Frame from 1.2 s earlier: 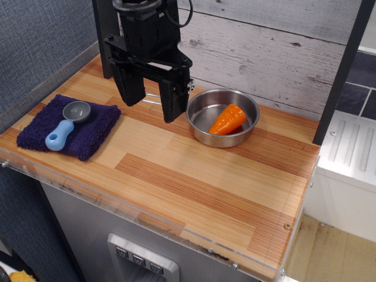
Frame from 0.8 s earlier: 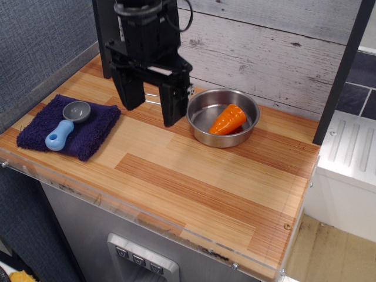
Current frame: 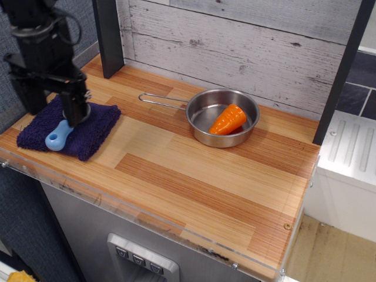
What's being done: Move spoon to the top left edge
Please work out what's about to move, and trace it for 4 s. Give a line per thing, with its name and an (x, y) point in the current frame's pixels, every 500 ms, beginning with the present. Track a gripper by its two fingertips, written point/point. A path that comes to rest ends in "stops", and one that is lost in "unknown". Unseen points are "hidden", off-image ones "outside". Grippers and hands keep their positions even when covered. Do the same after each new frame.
blue-handled gray spoon: (68, 125) (69, 124) (69, 123) (69, 116) (73, 94) (90, 84) (114, 79) (124, 81) (128, 85)
small steel pan: (219, 117) (219, 117) (219, 117) (219, 117) (219, 117) (219, 117) (219, 117) (222, 118) (226, 119)
orange toy carrot: (228, 120) (228, 120) (228, 120) (228, 120) (228, 120) (228, 120) (228, 120) (234, 122) (238, 122)
black robot gripper: (36, 112)/(75, 125) (42, 122)/(74, 132) (48, 132)/(74, 140) (53, 134)/(73, 140) (57, 110)/(78, 116) (75, 99)/(94, 105) (101, 94)/(119, 100) (108, 85)/(134, 93) (113, 73)/(151, 84)

